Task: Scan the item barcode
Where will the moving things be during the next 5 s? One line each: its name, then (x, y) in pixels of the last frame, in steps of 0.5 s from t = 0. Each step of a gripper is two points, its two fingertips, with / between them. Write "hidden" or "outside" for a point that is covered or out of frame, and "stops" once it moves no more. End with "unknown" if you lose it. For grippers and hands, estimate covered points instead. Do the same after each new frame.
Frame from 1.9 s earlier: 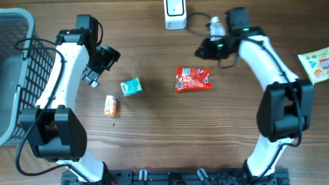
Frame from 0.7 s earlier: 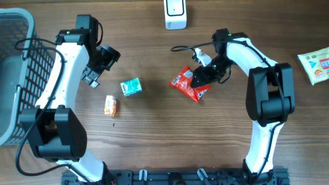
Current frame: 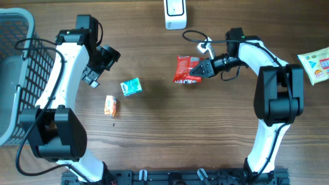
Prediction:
red candy bag: (188, 70) (192, 70) (199, 77) (206, 84) (209, 75) (210, 58) (211, 40) (197, 11) (216, 13) (254, 30) (292, 48)
robot's right gripper: (190, 73)/(191, 72) (197, 88)/(202, 88) (190, 71)/(190, 71) (199, 69)/(219, 73) (209, 83)/(220, 87) (204, 84)/(206, 85) (218, 43)/(219, 43) outside (172, 1)/(172, 1) (309, 23)/(310, 23) (316, 49)/outside

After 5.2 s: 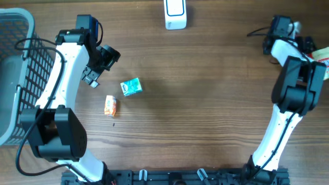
red candy bag: (304, 53) (297, 51) (291, 49) stops
teal tissue pack: (131, 87) (131, 87) (131, 87) (131, 87) (131, 87) (152, 95) (157, 101) (160, 105) (158, 106) (155, 108) (153, 108)
robot's left gripper: (99, 82)/(115, 63) (99, 83)/(115, 63) (99, 83)/(115, 63) (110, 83)/(124, 68) (118, 79)/(118, 79) (143, 90)/(143, 90) (130, 70)/(130, 70) (55, 86)/(72, 58) stops
robot's right gripper: (293, 51)/(316, 47) (234, 39)/(254, 46) (158, 53)/(176, 55) (165, 49)/(184, 54) (165, 49)/(184, 54) (165, 49)/(184, 54) (165, 44)/(184, 50) (158, 94)/(170, 91) (161, 104)/(164, 102) (155, 106)/(166, 101) (156, 107)/(157, 107)

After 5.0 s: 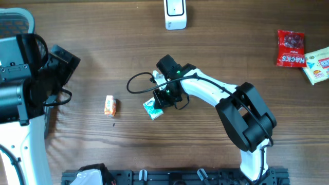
red candy bag: (291, 49) (291, 49) (291, 49) (291, 49) (291, 49) (291, 49) (291, 49) (291, 49) (297, 51) (306, 56) (306, 57)
teal tissue pack: (153, 108) (177, 57) (195, 34) (199, 33) (197, 32) (192, 20) (196, 1) hidden hidden hidden (318, 61)
pale yellow wipes packet: (318, 65) (318, 65) (318, 65) (318, 65) (318, 65) (318, 65) (318, 65) (318, 65) (318, 65) hidden (327, 74)
robot's right gripper: (156, 107)/(157, 107) (180, 57)/(180, 58) (197, 37)/(197, 38) (204, 35)/(204, 35) (204, 34)/(204, 35) (200, 30)/(201, 31) outside (173, 4)/(174, 3) (289, 35)/(290, 35) (307, 56)/outside (247, 15)/(264, 29)

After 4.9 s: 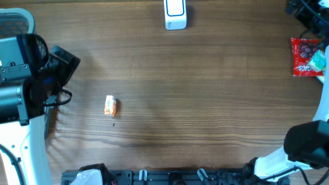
orange tissue pack: (110, 106) (110, 106) (110, 106) (111, 106) (131, 102) (170, 80) (189, 90) hidden (189, 91) (169, 96) (172, 95)
robot's left gripper: (55, 87)/(72, 58) (55, 87)/(72, 58) (96, 111)/(117, 93) (107, 108)/(120, 101) (129, 102)/(129, 102) (172, 86)/(177, 82) (115, 87)/(137, 74) (89, 97)/(109, 80) stops
robot's right gripper: (285, 0)/(305, 17) (166, 62)/(185, 70) (167, 62)/(187, 71) (170, 62)/(191, 70) (170, 65)/(191, 72) (198, 65)/(217, 75) (178, 71)/(194, 74) (175, 86)/(189, 83) (186, 90)/(187, 90) (162, 90)/(163, 90) (191, 84)/(205, 90)

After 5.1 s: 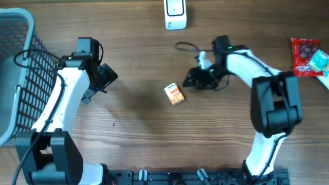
orange tissue pack: (174, 94) (170, 96) (177, 69) (207, 35) (207, 33) (207, 32) hidden hidden hidden (322, 47) (321, 66)
robot's right gripper: (183, 85)/(195, 88) (171, 93)/(176, 92) (176, 78)/(177, 78) (209, 38)/(209, 38) (210, 34)/(210, 34) (207, 35)/(207, 35) (193, 34)/(193, 34) (202, 17)/(203, 17) (172, 5)/(173, 5) (281, 21)/(281, 21) (308, 52)/outside

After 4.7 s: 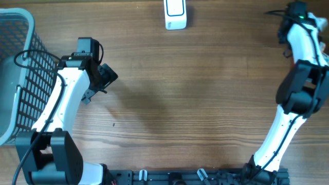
orange tissue pack: (322, 47) (320, 79) stops
robot's right gripper: (317, 50)/(319, 50) (311, 26)/outside (215, 56)/(234, 60) (223, 97)/(241, 113) (217, 93)/(236, 101) (205, 123)/(222, 98) (208, 115)/(231, 96) (235, 96)/(263, 92) (242, 94)/(270, 94) stops

